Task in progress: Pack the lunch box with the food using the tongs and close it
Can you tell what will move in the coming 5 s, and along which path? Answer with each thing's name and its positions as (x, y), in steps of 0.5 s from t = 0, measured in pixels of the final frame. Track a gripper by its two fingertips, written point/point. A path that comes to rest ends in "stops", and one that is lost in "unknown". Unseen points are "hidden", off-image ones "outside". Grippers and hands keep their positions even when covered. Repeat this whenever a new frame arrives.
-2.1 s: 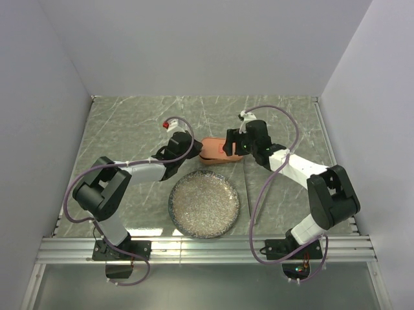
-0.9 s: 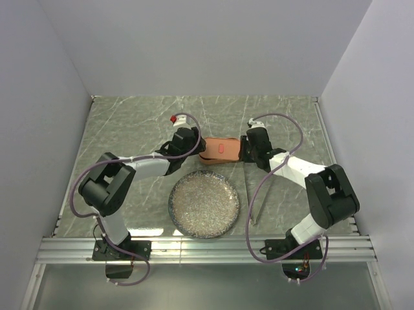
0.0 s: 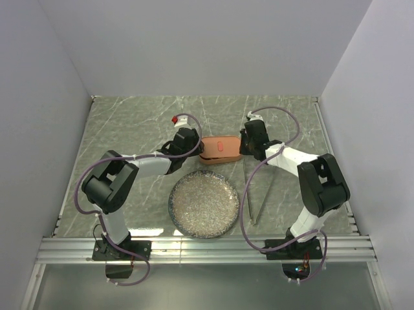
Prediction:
robot's left gripper: (198, 145)/(203, 144) (198, 146)/(203, 145) (198, 147)/(203, 146) (200, 151)/(204, 150) (202, 151)/(202, 151) (203, 152)/(203, 152) stops

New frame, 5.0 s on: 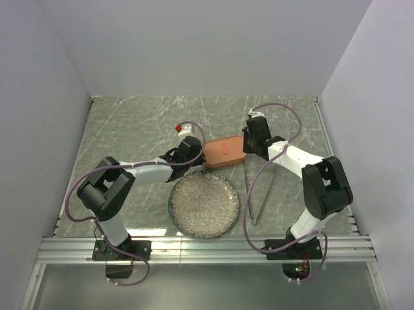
robot's right gripper: (245, 147)/(247, 147) (244, 148)/(246, 148) (244, 148)/(246, 148) (244, 149)/(246, 148) (244, 149)/(246, 149) (244, 149)/(246, 149) (243, 149)/(246, 149) (243, 149)/(246, 149) (243, 149)/(246, 149) (241, 149)/(247, 149) (236, 151)/(249, 150)

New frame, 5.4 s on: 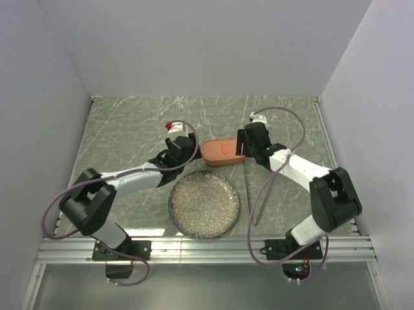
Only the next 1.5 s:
robot's left gripper: (185, 148)/(198, 146) (127, 135)/(143, 128) (114, 142)/(131, 133) (115, 143)/(132, 134)
robot's right gripper: (239, 148)/(254, 149) (267, 137)/(283, 142) (279, 136)/(295, 144) (277, 137)/(293, 144)

